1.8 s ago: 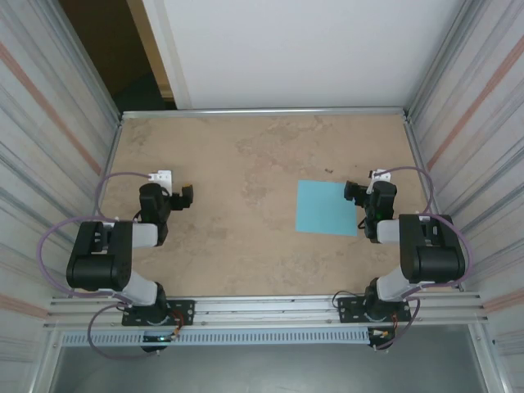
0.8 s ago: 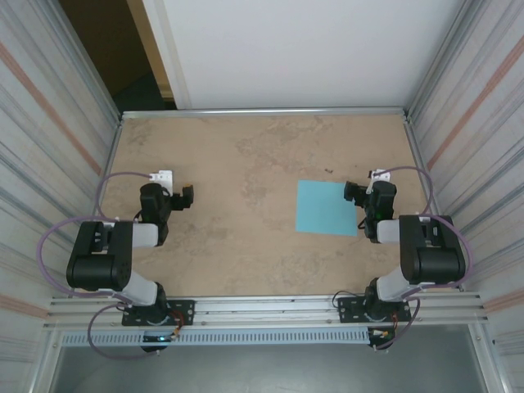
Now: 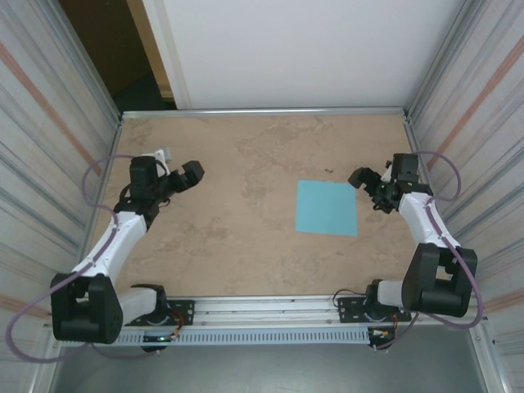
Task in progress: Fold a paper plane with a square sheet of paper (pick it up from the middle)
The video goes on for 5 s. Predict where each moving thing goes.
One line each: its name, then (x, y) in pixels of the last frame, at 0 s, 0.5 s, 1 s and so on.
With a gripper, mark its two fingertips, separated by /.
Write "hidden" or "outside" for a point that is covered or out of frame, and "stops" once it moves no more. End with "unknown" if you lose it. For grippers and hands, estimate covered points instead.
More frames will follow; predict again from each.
light blue square paper sheet: (327, 207) (327, 207) (293, 211) (280, 213) (280, 213) (280, 213) (280, 213) (277, 211) (274, 210) (271, 210) (270, 207)
robot's left gripper: (179, 177)/(201, 168) (213, 183)/(232, 172) (222, 191)/(241, 180) (248, 207)/(266, 200) (259, 211)/(278, 202) (259, 211)/(278, 203) (254, 212)/(273, 203) (255, 211)/(274, 201) (255, 211)/(265, 206) (255, 212)/(260, 208) (245, 208)/(252, 204)
robot's right gripper: (353, 181)/(373, 197) (323, 188)/(343, 201) (284, 197)/(305, 205) (289, 181)/(307, 191) (292, 198)/(308, 204) (291, 200)/(307, 205) (288, 203)/(304, 207) (281, 201)/(296, 206) (271, 203)/(288, 207) (266, 205)/(283, 208) (274, 205)/(280, 207)

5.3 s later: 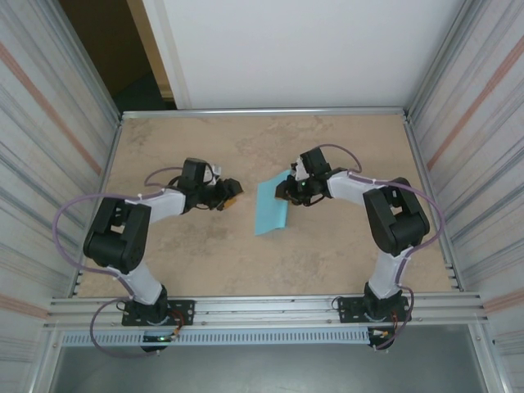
light blue square paper sheet: (272, 203) (276, 180) (271, 173) (269, 171) (269, 173) (269, 185) (241, 200) (246, 212) (249, 217) (252, 216) (254, 215)
robot's left gripper: (237, 199)/(244, 192) (241, 182)/(251, 169) (258, 180)/(265, 167) (260, 174)/(264, 163) (255, 172)/(257, 168) (248, 179)/(248, 178) (235, 185)/(235, 185) (226, 195)/(226, 195) (225, 199)/(226, 199) (230, 199)/(233, 198) (247, 202)/(259, 195)
robot's right gripper: (275, 196)/(279, 198) (273, 169)/(275, 172) (269, 163)/(271, 166) (269, 160)/(270, 164) (274, 164)/(275, 168) (286, 165)/(298, 176) (278, 186)/(294, 190) (253, 200)/(265, 203) (257, 202)/(263, 205) stops

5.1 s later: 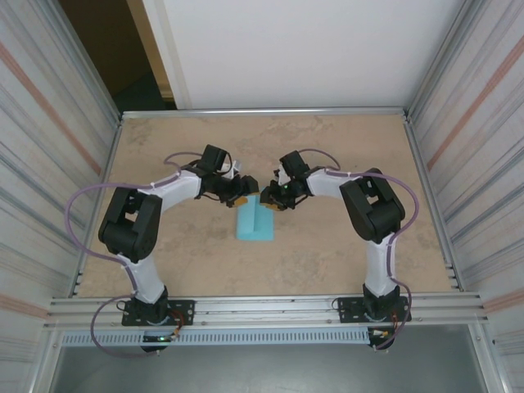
light blue square paper sheet: (255, 215) (257, 213) (259, 211) (259, 211) (263, 209) stops
robot's left gripper: (248, 200)/(259, 193) (251, 201)/(255, 198) (252, 200)/(253, 199) (252, 200)/(252, 200) (255, 201)/(259, 199) (249, 205)/(262, 202) (253, 207)/(260, 205) (252, 210)/(261, 209) stops
robot's right gripper: (261, 203)/(267, 205) (263, 197)/(271, 201) (255, 199)/(260, 202) (255, 200)/(257, 201) (274, 203)/(274, 203) (276, 205)/(276, 205) (273, 203)/(273, 203) (274, 203)/(275, 204) (292, 191)/(300, 196) (290, 192)/(298, 196) (286, 194)/(295, 198)

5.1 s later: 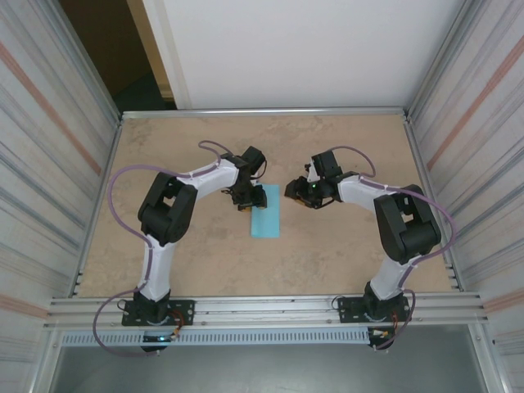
robot's left gripper: (251, 213)/(261, 211) (251, 213)/(261, 212) (251, 213)/(261, 212) (251, 210)/(262, 209) (243, 188)/(251, 185) (266, 205)/(268, 204) (263, 203)/(265, 202) (265, 203)/(267, 202) (260, 207)/(262, 206) (241, 204)/(243, 203) (261, 212)/(262, 211)
robot's right gripper: (286, 195)/(294, 199) (276, 199)/(280, 201) (272, 200)/(272, 201) stops

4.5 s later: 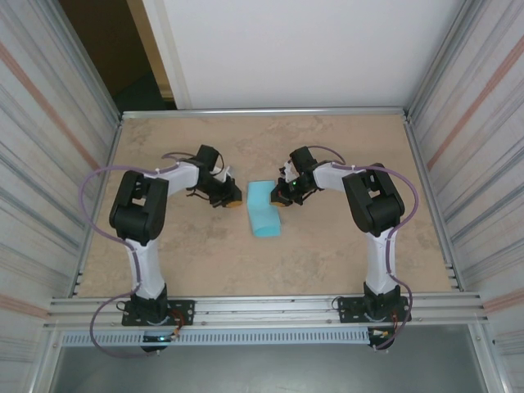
robot's left gripper: (241, 203)/(243, 203) (260, 212)/(262, 211) (236, 220)/(237, 219) (260, 217)/(261, 216) (242, 229)/(243, 228) (259, 228)/(260, 228) (250, 239)/(251, 238) (256, 202)/(257, 201) (256, 199)/(257, 198) (241, 188)/(242, 187) (258, 190)/(259, 190)

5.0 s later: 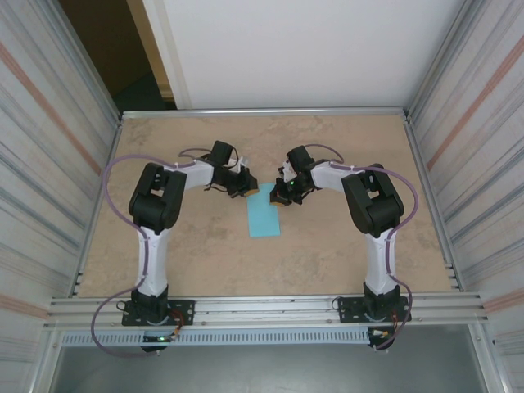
robot's left gripper: (258, 190)/(259, 190) (239, 179)/(240, 178) (258, 186)/(259, 186) (254, 193)/(255, 192) (255, 193)/(255, 193) (255, 193)/(255, 193) (254, 193)/(255, 193) (253, 185)/(257, 183) (257, 205)/(264, 202) (257, 215)/(263, 212) (256, 215)/(263, 212)
robot's right gripper: (272, 204)/(272, 204) (272, 204)/(272, 204) (272, 203)/(272, 203) (273, 201)/(273, 201) (250, 202)/(250, 202) (246, 212)/(246, 212) (251, 230)/(251, 230) (269, 208)/(271, 209) (275, 204)/(285, 208) (277, 210)/(287, 213) (274, 220)/(285, 223)

